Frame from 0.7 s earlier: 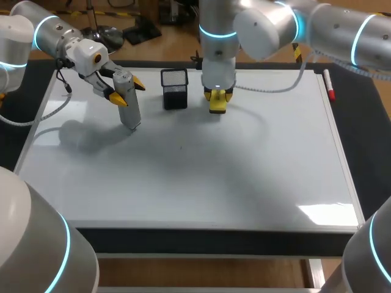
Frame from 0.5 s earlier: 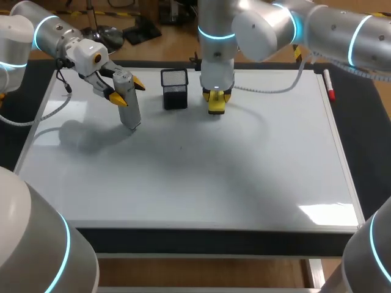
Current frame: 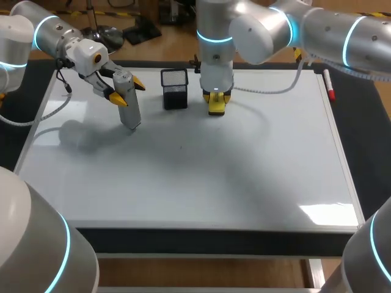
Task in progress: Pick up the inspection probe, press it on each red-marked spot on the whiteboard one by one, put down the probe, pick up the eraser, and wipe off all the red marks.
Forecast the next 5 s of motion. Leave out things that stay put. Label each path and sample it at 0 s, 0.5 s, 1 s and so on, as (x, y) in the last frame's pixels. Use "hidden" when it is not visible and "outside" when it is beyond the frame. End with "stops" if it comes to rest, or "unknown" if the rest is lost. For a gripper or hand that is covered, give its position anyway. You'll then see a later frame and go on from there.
gray inspection probe: (127, 100) (127, 100) (127, 100) (127, 100) (127, 100) (127, 100) (127, 100) (127, 100) (129, 89) (141, 71) (149, 56)
robot's left gripper: (134, 93) (134, 93) (134, 93) (134, 93) (134, 93) (134, 93) (134, 93) (134, 93) (138, 80) (150, 61) (158, 41)
robot's right gripper: (217, 100) (217, 100) (224, 99) (236, 86) (245, 74) (242, 52) (241, 49) stops

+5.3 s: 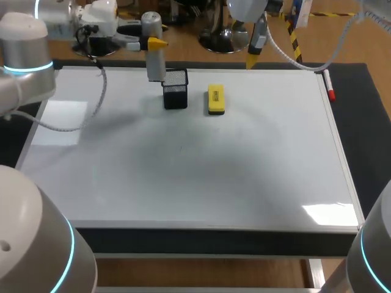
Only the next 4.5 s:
gray inspection probe: (154, 47) (166, 49) (170, 48) (172, 52) (173, 59) (173, 68) (173, 72) stops
robot's left gripper: (163, 34) (175, 36) (178, 35) (180, 39) (180, 47) (180, 56) (180, 60) (181, 61) (172, 61) (159, 62)

